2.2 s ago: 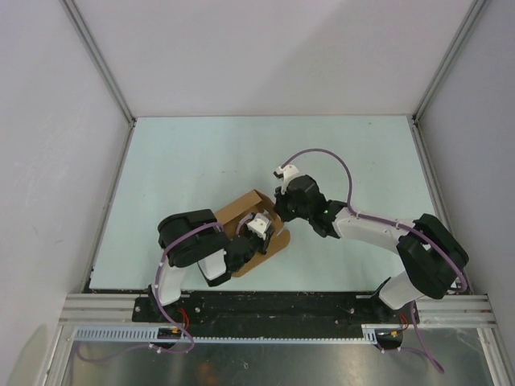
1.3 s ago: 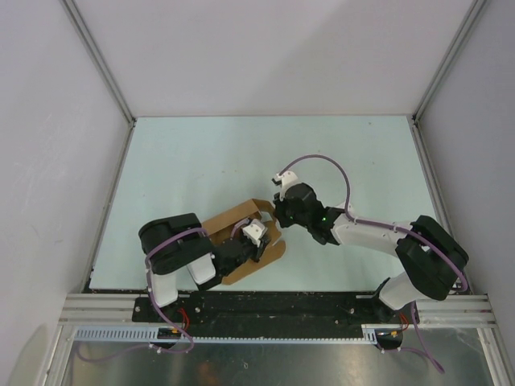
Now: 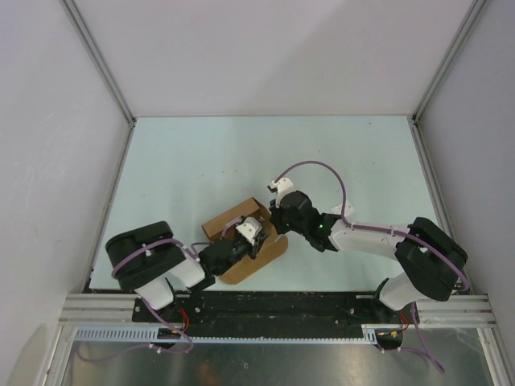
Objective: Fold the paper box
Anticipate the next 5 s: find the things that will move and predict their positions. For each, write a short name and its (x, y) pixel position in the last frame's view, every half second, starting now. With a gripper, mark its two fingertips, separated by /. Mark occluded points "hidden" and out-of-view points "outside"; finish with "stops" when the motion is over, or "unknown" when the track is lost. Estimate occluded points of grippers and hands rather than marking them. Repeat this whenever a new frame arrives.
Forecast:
robot's left gripper: (266, 229)/(269, 232) (244, 207)/(248, 210) (235, 212)/(239, 214) (231, 215)/(235, 216) stops
robot's right gripper: (271, 219)/(271, 219) (271, 219)/(271, 219) (271, 220)/(271, 220) (270, 220)/(270, 220) (265, 223)/(265, 223) (255, 228)/(261, 223) (263, 218)/(269, 213) (280, 207)/(291, 201) (269, 213)/(277, 206) (261, 224)/(268, 213) (257, 226)/(262, 213)

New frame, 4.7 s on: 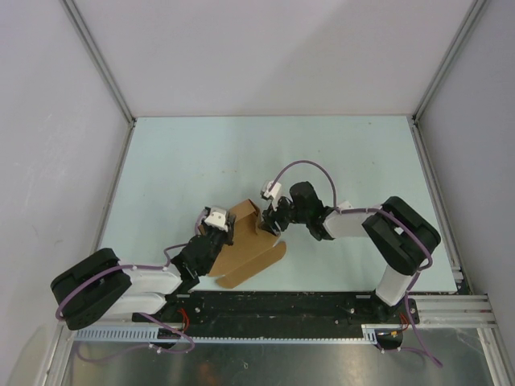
robot's right gripper: (259, 226)/(265, 214) (255, 224)/(261, 210) (251, 225)/(257, 210) (246, 225)/(251, 211) (244, 222)/(248, 212) (242, 219)/(244, 214) (239, 216)/(239, 216) (240, 215)/(240, 215) (241, 217)/(244, 211) (249, 216)/(253, 209) (267, 214)/(278, 207)

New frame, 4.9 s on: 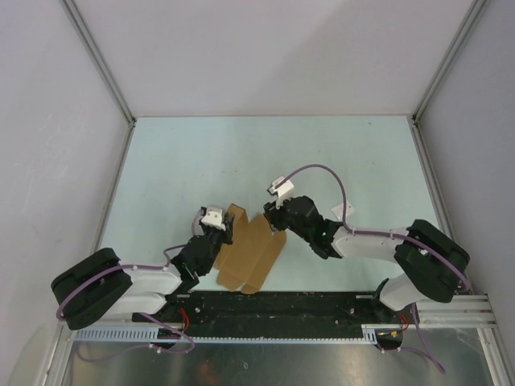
brown cardboard box: (245, 248) (245, 248) (245, 248) (245, 248) (245, 248) (244, 248) (243, 248) (243, 248) (243, 248) (238, 247) (231, 245)
robot's right gripper: (265, 213)/(275, 206) (286, 229)/(301, 226) (294, 244)/(307, 247) (287, 238)/(301, 237) (278, 233)/(289, 230) (274, 234)/(280, 232) (277, 236)/(279, 235) (283, 229)/(292, 227) (281, 244)/(291, 247) (269, 240)/(277, 245) (267, 239)/(275, 243)

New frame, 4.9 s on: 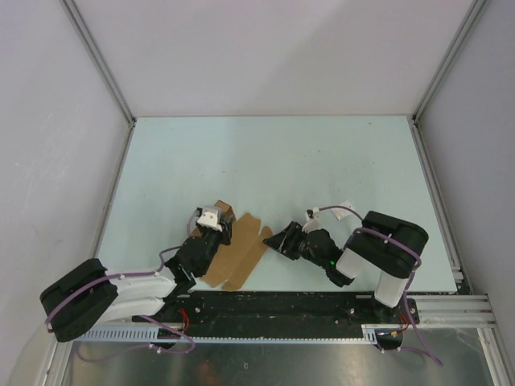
brown cardboard box: (231, 245) (231, 245) (231, 245) (231, 245) (238, 227) (252, 222) (262, 218) (269, 217) (265, 216) stops
robot's left gripper: (226, 213)/(232, 214) (221, 204)/(227, 206) stops
robot's right gripper: (264, 240)/(271, 244) (273, 229)/(282, 230) (264, 230)/(270, 230) (265, 235)/(266, 234) (275, 224)/(275, 224) (287, 206)/(287, 206) (291, 185)/(291, 185) (296, 184)/(296, 184) (277, 187)/(286, 178) (291, 168)/(308, 162) (279, 174)/(299, 174)

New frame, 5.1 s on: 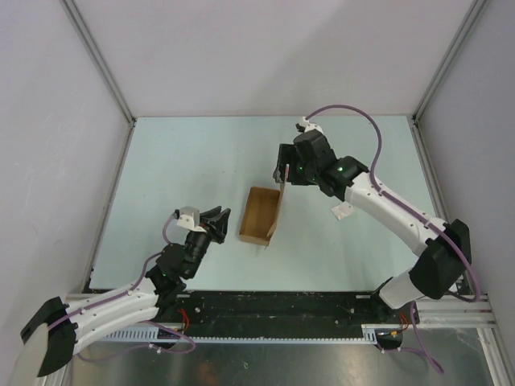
brown cardboard box: (262, 214) (262, 214) (267, 206) (279, 208) (280, 213) (274, 216) (273, 224) stops
robot's right gripper: (276, 175)/(296, 176) (276, 185)/(287, 185) (283, 184)/(283, 184) (280, 174)/(280, 174) (281, 190)/(281, 190) (267, 196)/(267, 196) (262, 201)/(265, 188) (320, 144)/(339, 143) (349, 188)/(364, 197) (344, 194)/(357, 204) (346, 200)/(356, 208)

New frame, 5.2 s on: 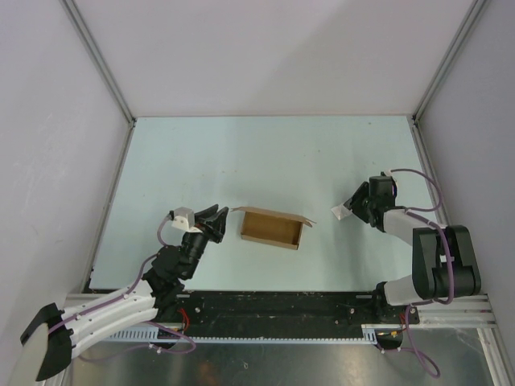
small white packet: (343, 210) (340, 209) (340, 204) (337, 198) (314, 207) (284, 232) (266, 240) (264, 232) hidden hidden (287, 232)
robot's right gripper: (346, 204)/(354, 210) (347, 208)/(348, 209) (348, 203)/(348, 203) (342, 195)/(342, 195) (314, 206)/(314, 206) (284, 235)/(284, 235) (271, 239)/(271, 239) (266, 229)/(266, 229) (267, 225)/(268, 223) (262, 228)/(265, 222) (299, 196)/(311, 192)

